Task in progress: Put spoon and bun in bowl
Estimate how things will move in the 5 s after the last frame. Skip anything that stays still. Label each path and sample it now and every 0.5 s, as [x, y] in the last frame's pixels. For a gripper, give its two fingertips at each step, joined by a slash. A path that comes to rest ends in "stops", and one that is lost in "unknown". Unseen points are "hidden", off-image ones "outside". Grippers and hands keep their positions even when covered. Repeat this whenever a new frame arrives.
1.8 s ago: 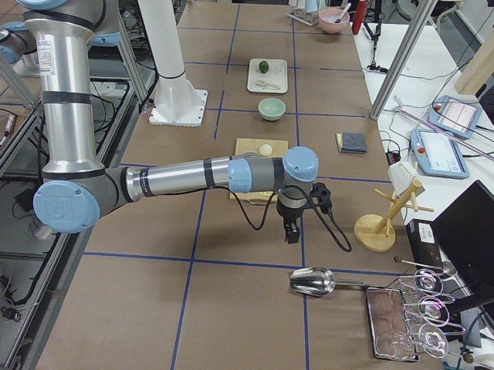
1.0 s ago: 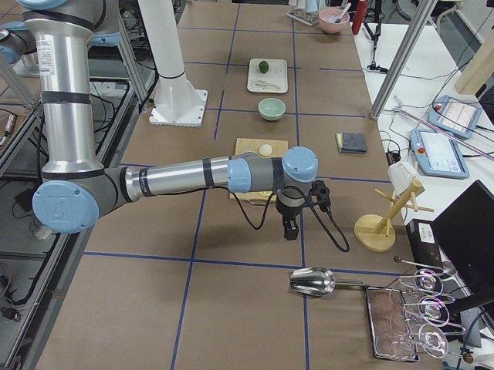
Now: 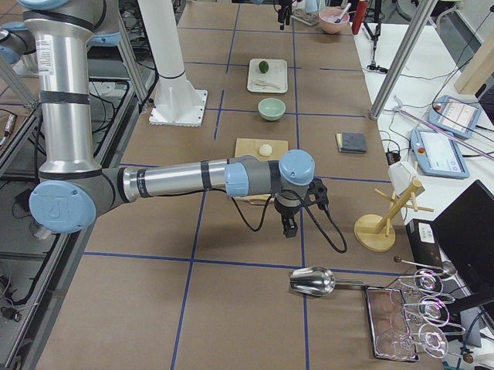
white spoon: [266, 84] [266, 84] [266, 84] [266, 84] [266, 84] [267, 83] [272, 84] [279, 92] [282, 98] [282, 103] [282, 107]
robot's left gripper: [288, 25]/[282, 30] [280, 63]/[274, 69] [276, 76]/[270, 83] [275, 80]/[269, 87] [274, 82]/[270, 87] [273, 84]/[272, 86] [277, 85]/[276, 87] [285, 92]/[284, 93] [287, 99]/[286, 100] [282, 98]/[281, 100] [283, 93]/[279, 99]
robot's right gripper: [280, 207]/[286, 232] [276, 205]/[283, 230] [275, 205]/[281, 229] [274, 205]/[281, 230] [274, 205]/[281, 230] [274, 205]/[280, 229] [274, 202]/[281, 227] [274, 201]/[281, 226] [274, 200]/[281, 224] [277, 187]/[282, 210] [279, 168]/[281, 189]

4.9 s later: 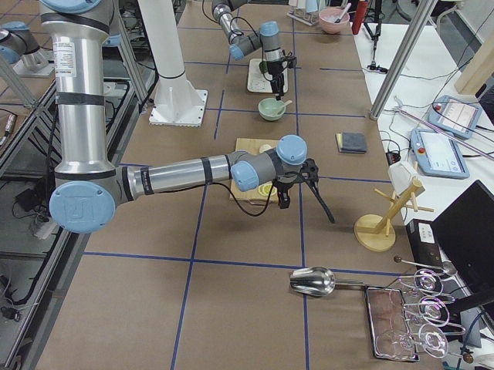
round white bun: [266, 150] [266, 150] [266, 150] [266, 150] [266, 150] [265, 137] [265, 121] [265, 105] [265, 103] [265, 105] [266, 108]
robot's left gripper: [282, 94]/[279, 99] [286, 78]/[282, 84] [289, 55]/[283, 64] [288, 53]/[283, 61] [288, 53]/[283, 61] [288, 53]/[283, 61] [288, 51]/[283, 60] [287, 46]/[282, 54] stops
robot's right gripper: [278, 170]/[281, 192] [282, 146]/[282, 165] [276, 132]/[274, 149] [270, 140]/[267, 156] [267, 141]/[264, 156] [266, 146]/[265, 153] [267, 132]/[266, 135] [266, 103]/[265, 104] [268, 98]/[268, 99] [268, 101]/[268, 103] [270, 97]/[266, 107]

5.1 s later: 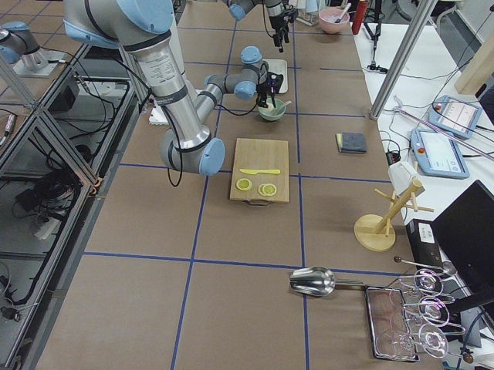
robot's left gripper: [288, 43]/[283, 52] [289, 41]/[282, 50] [294, 27]/[286, 36] [302, 0]/[293, 8] outside outside outside outside outside outside outside
robot's right gripper: [270, 96]/[266, 108] [270, 96]/[264, 112] [271, 120]/[265, 137] [271, 155]/[268, 174] [258, 196]/[258, 221] [255, 221]/[256, 247] [266, 214]/[268, 240] [266, 213]/[267, 239] [267, 215]/[268, 241] stops

